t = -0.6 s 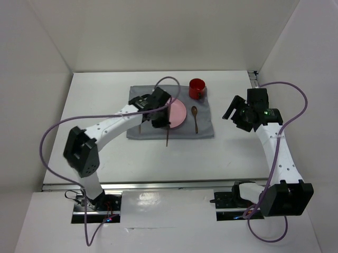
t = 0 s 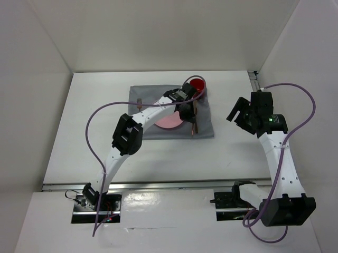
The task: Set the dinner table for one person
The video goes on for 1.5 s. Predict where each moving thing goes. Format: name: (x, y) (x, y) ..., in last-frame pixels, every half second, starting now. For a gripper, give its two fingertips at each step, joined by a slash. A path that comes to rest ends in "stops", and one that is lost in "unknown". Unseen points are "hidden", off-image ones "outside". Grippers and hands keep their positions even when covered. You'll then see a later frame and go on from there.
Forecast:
robot's left gripper: (193, 121)/(193, 121) (192, 120)/(192, 120) (190, 121)/(196, 120) (194, 109)/(200, 109)

